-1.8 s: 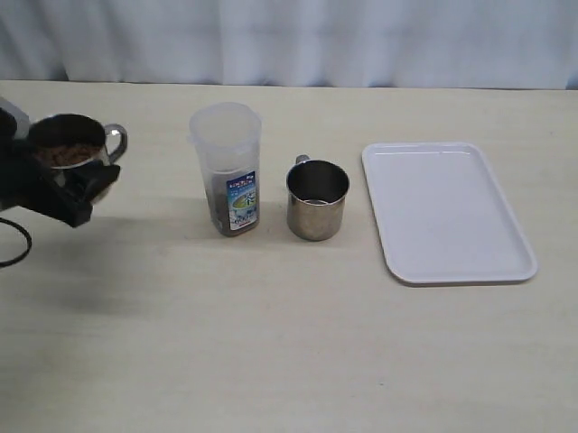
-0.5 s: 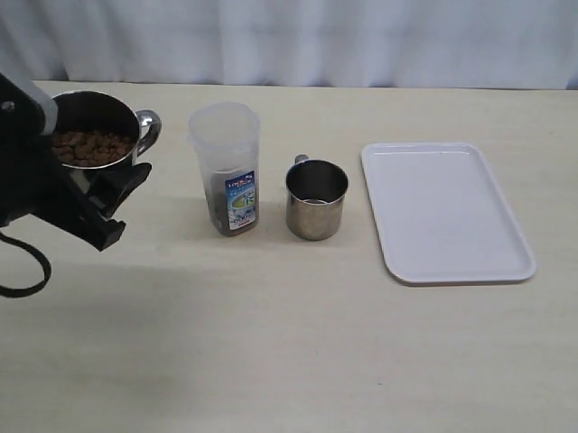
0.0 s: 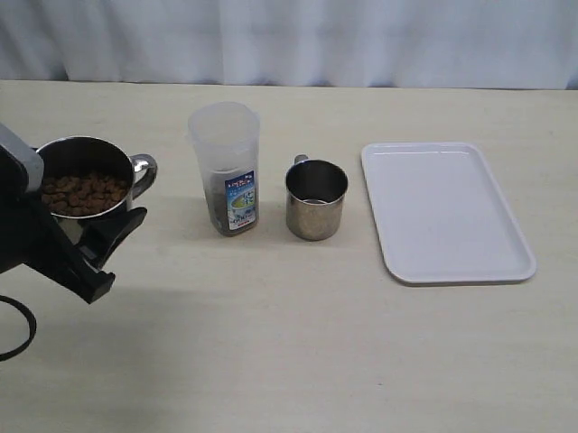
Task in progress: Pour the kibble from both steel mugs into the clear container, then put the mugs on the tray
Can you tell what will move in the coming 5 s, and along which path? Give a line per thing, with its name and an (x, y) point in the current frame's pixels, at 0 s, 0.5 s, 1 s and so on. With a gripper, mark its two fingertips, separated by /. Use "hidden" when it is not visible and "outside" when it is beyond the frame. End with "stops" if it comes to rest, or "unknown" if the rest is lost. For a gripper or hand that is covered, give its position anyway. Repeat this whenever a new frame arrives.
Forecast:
steel mug: (89, 191) (86, 178) (75, 109) (119, 70) (151, 63) (159, 59) (166, 55) stops
brown kibble: (85, 197) (81, 182) (70, 114) (123, 78) hidden hidden hidden hidden (199, 95) (224, 158) (232, 178)
robot's left gripper: (86, 164)/(134, 203) (84, 157)/(129, 197) (52, 81)/(109, 120) (83, 48)/(134, 94) (124, 28)/(166, 81) (171, 33)/(199, 87) (157, 20)/(182, 76) (163, 21)/(183, 79) (172, 18)/(188, 77) (174, 23)/(187, 81) (179, 21)/(185, 79)

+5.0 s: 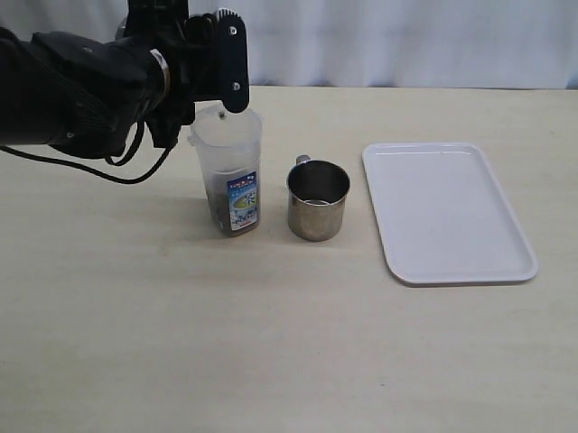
steel mug: (166, 51) (166, 48) (165, 46) (169, 45) (170, 43) (173, 41) (174, 39) (174, 38) (188, 38) (186, 34) (195, 30)
brown kibble: (232, 178) (232, 177) (232, 177) (229, 154) stops
robot's left gripper: (179, 21)/(185, 79) (175, 17)/(179, 75) (180, 8)/(179, 67) (192, 14)/(185, 70) (193, 13)/(182, 68) (198, 6)/(184, 61) (201, 7)/(183, 60) (203, 8)/(181, 59) (222, 13)/(193, 60) (221, 10)/(187, 54) (237, 9)/(197, 50)

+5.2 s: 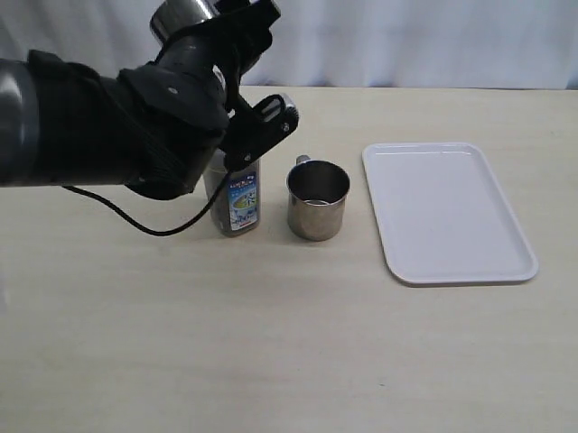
steel mug: (195, 32) (211, 48) (205, 49) (192, 47) (247, 53) (400, 60) (457, 93) (468, 138) (460, 164) (433, 156) (427, 160)
robot's left gripper: (236, 22)/(194, 60) (250, 38)/(205, 72) (238, 39)/(192, 73) (224, 49)/(176, 80) (216, 2)/(186, 56) (404, 47)/(416, 113) (468, 78)/(496, 121) (487, 133)/(516, 172) (453, 147)/(489, 173) (426, 141)/(460, 164) (421, 138)/(454, 159)

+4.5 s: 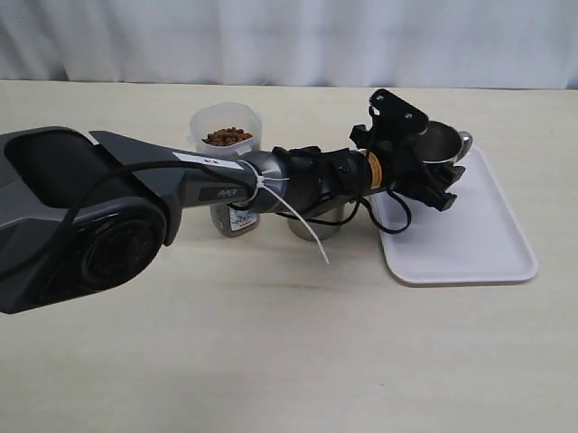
steel mug: (433, 156) (428, 160) (422, 164) (417, 168) stops
robot's left gripper: (428, 142)/(463, 165) (419, 138)/(453, 159) (419, 140)/(452, 161) (421, 124)/(461, 150) (398, 36)/(406, 42) (253, 62)/(253, 62) outside outside outside outside outside

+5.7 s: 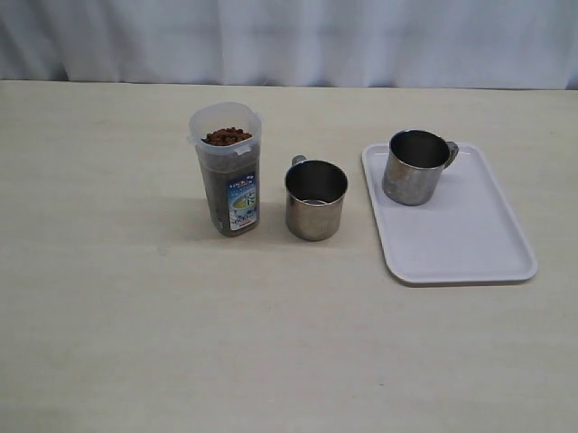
steel mug: (316, 198) (316, 198) (316, 198) (316, 198) (316, 198) (316, 198) (316, 198) (314, 206) (310, 219) (308, 224) (309, 224)
robot's right gripper: outside outside outside outside (535, 191)/(540, 188) (355, 235)/(380, 194) (311, 194)/(345, 159) (297, 187)/(333, 155) (291, 185)/(328, 160) (288, 178)/(325, 152) (287, 208)/(316, 171)

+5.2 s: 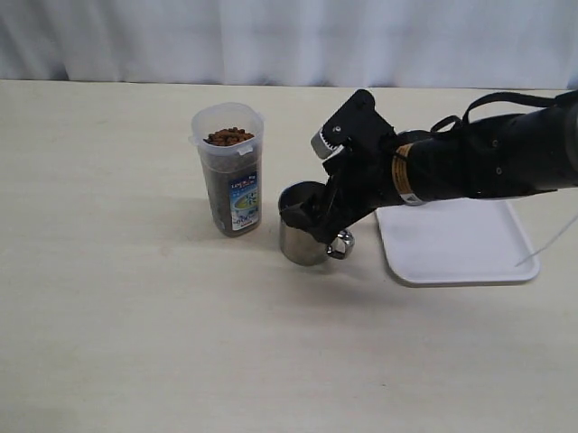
steel mug: (310, 224) (310, 224) (311, 222) (329, 216) (391, 223) (446, 213) (434, 222) stops
robot's right gripper: (287, 210)/(316, 174) (288, 232)/(315, 196) (286, 230)/(315, 198) (291, 216)/(320, 189) (357, 230)/(391, 199) (418, 208)/(458, 191) (406, 217)/(446, 200) (422, 185)/(471, 169) (567, 170)/(574, 169) outside outside

